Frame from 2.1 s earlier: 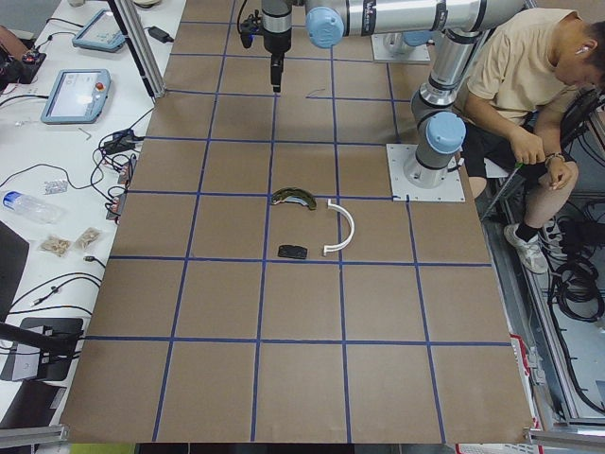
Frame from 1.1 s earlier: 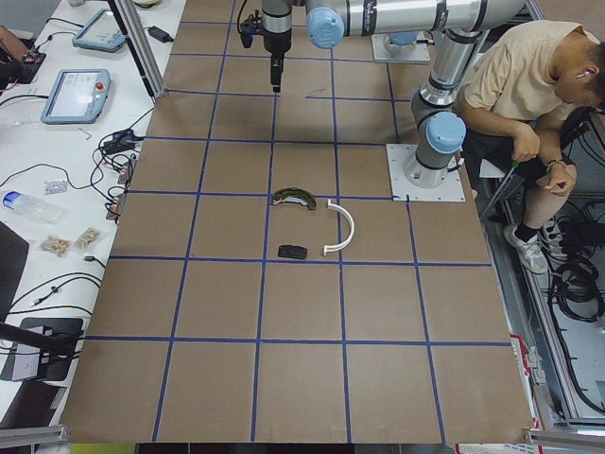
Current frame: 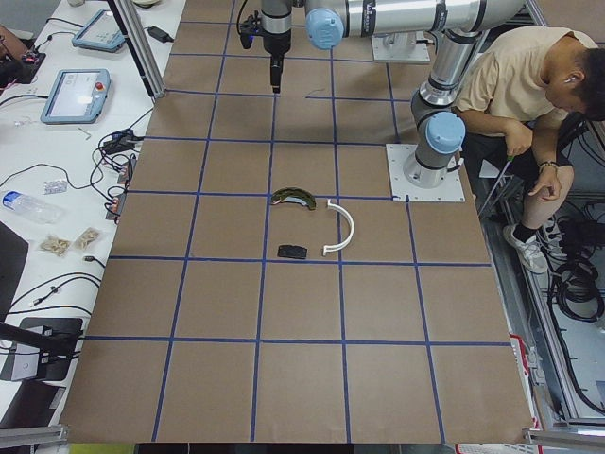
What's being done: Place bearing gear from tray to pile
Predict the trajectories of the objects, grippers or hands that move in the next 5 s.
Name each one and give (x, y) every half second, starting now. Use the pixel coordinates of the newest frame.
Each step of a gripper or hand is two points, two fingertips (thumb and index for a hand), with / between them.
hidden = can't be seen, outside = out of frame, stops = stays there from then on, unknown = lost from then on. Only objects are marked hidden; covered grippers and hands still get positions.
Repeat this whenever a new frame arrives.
seated person's right hand (as seen in image): (529, 194)/(543, 201) (531, 195)/(537, 201) (532, 196)/(531, 201) (533, 196)/(533, 201) (535, 196)/(536, 202) (534, 196)/(534, 202) stops
robot's right gripper: outside outside outside outside outside outside (262, 27)/(262, 24) (278, 78)/(278, 75) (291, 97)/(291, 94) (273, 72)/(274, 62) (266, 18)/(262, 5)

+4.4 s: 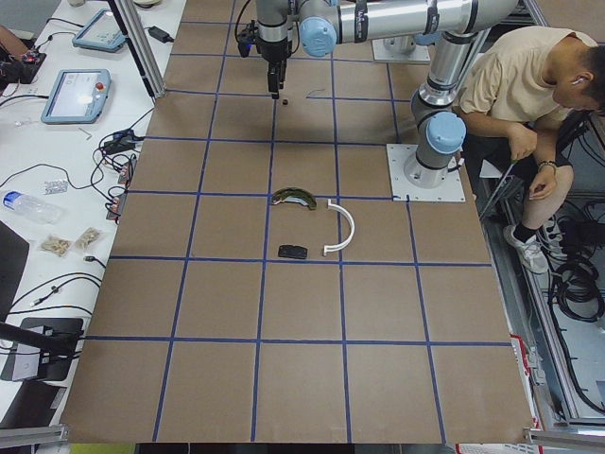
small black bearing gear: (285, 101) (285, 101) (285, 101) (285, 101) (285, 101) (283, 101) (278, 100) (271, 103) (253, 137) (251, 170) (266, 200)
seated person's right hand (as seen in image): (531, 194)/(529, 199) (533, 194)/(531, 199) (534, 195)/(533, 199) (535, 195)/(535, 200) (534, 195)/(535, 200) (535, 194)/(537, 199) (536, 193)/(540, 198) (538, 191)/(542, 198) (538, 194)/(541, 201) (537, 195)/(537, 201) (534, 194)/(532, 200)
robot's left gripper: (275, 100)/(278, 81) (270, 94)/(273, 76) (270, 93)/(273, 77) (273, 100)/(275, 84) (279, 106)/(282, 90) (282, 107)/(284, 96) (282, 105)/(283, 101) (266, 102)/(267, 99) (243, 122)/(245, 118) (252, 176)/(253, 171) (266, 205)/(267, 199)
robot's right gripper: (277, 82)/(279, 74) (265, 26)/(262, 13) outside outside outside outside outside outside stops

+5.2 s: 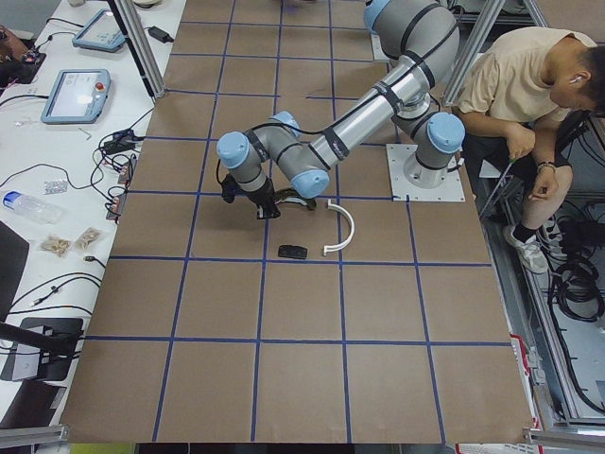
small black bearing gear: (273, 215) (279, 215) (285, 215) (289, 216) stops
seated person's left hand (as seen in image): (531, 149)/(523, 156) (534, 150)/(525, 157) (536, 151)/(527, 158) (543, 156)/(533, 164) (553, 166)/(543, 174) (553, 166)/(543, 174) (550, 165)/(541, 172) (547, 162)/(539, 170) stops
seated person's right hand (as seen in image): (532, 194)/(529, 199) (533, 194)/(531, 198) (533, 193)/(533, 198) (531, 188)/(531, 193) (527, 178)/(524, 184) (534, 181)/(530, 187) (542, 186)/(538, 193) (544, 191)/(541, 198) (537, 195)/(536, 202) (533, 195)/(535, 202) (529, 196)/(535, 202)
robot's left gripper: (273, 216)/(274, 210) (284, 213)/(284, 207) (287, 214)/(288, 208) (288, 216)/(288, 211) (288, 219)/(289, 207) (283, 220)/(285, 196) (273, 204)/(274, 179) (263, 176)/(262, 152) (261, 165)/(260, 142) (261, 162)/(260, 140) (259, 156)/(259, 133)
robot's right gripper: outside outside outside outside outside outside (268, 3)/(265, 2) (262, 28)/(261, 25) (274, 67)/(274, 64) (294, 106)/(294, 102) (286, 103)/(288, 97)

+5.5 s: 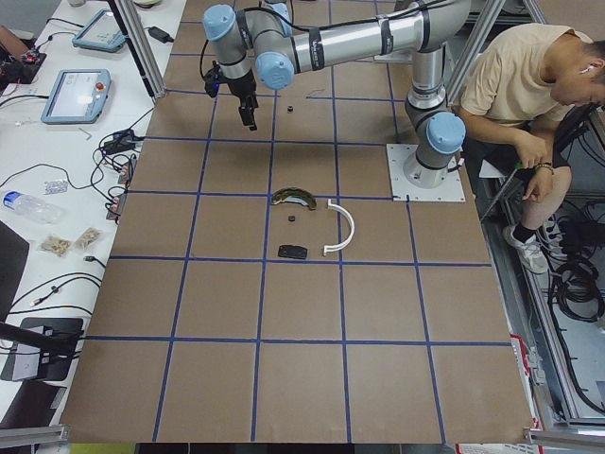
small black bearing gear: (289, 109) (289, 109) (289, 109) (289, 109) (289, 109) (289, 110) (277, 130) (266, 150) (254, 170) (267, 192) (280, 214)
seated person's left hand (as seen in image): (545, 159)/(537, 166) (545, 159)/(537, 166) (545, 159)/(537, 166) (546, 161)/(537, 168) (547, 163)/(538, 171) (548, 164)/(539, 172) (555, 141)/(550, 141) (562, 118)/(560, 111) (569, 95)/(571, 80) stops
seated person's right hand (as seen in image): (526, 197)/(534, 201) (527, 196)/(532, 204) (528, 196)/(530, 206) (528, 192)/(528, 202) (528, 188)/(527, 196) (528, 183)/(526, 190) (531, 178)/(527, 187) (534, 173)/(528, 183) (537, 167)/(529, 180) stops
robot's left gripper: (254, 119)/(256, 100) (264, 97)/(265, 80) (279, 106)/(280, 90) (286, 112)/(287, 98) (288, 114)/(289, 104) (289, 115)/(290, 108) (281, 109)/(282, 105) (259, 123)/(260, 119) (256, 174)/(257, 169) (269, 217)/(271, 211) (282, 227)/(283, 221)
robot's right gripper: (269, 49)/(272, 38) outside outside outside stops

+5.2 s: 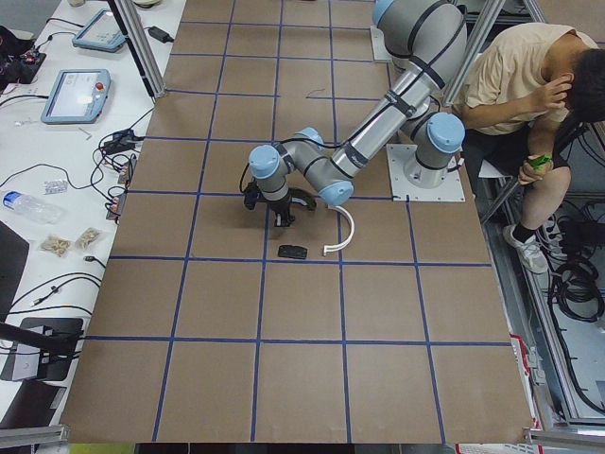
seated person's left hand (as seen in image): (569, 90)/(572, 76) (569, 90)/(571, 77) (569, 91)/(570, 77) (565, 96)/(566, 86) (559, 102)/(562, 97) (554, 114)/(558, 112) (550, 136)/(554, 138) (548, 136)/(553, 138) (535, 139)/(536, 143) (520, 143)/(516, 148) (517, 141)/(512, 147)
seated person's right hand (as seen in image): (537, 167)/(529, 180) (537, 167)/(529, 180) (537, 167)/(529, 180) (538, 168)/(531, 180) (539, 169)/(532, 181) (540, 170)/(534, 182) (542, 170)/(535, 183) (543, 170)/(535, 183) (526, 152)/(519, 162) (506, 129)/(500, 137) (506, 124)/(499, 132)
robot's left gripper: (287, 225)/(288, 219) (291, 225)/(292, 219) (292, 225)/(293, 219) (295, 229)/(296, 218) (290, 226)/(292, 209) (274, 196)/(275, 174) (262, 146)/(263, 125) (262, 107)/(263, 88) (271, 86)/(275, 67) (283, 85)/(286, 66) (284, 86)/(287, 66)

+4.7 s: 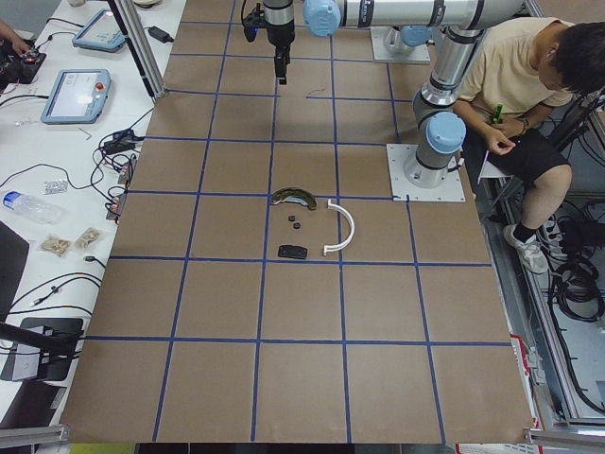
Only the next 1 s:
seated person's left hand (as seen in image): (514, 144)/(509, 150) (518, 139)/(514, 145) (523, 134)/(519, 140)
seated person's right hand (as seen in image): (499, 121)/(493, 128) (509, 126)/(503, 134) (520, 130)/(512, 140)

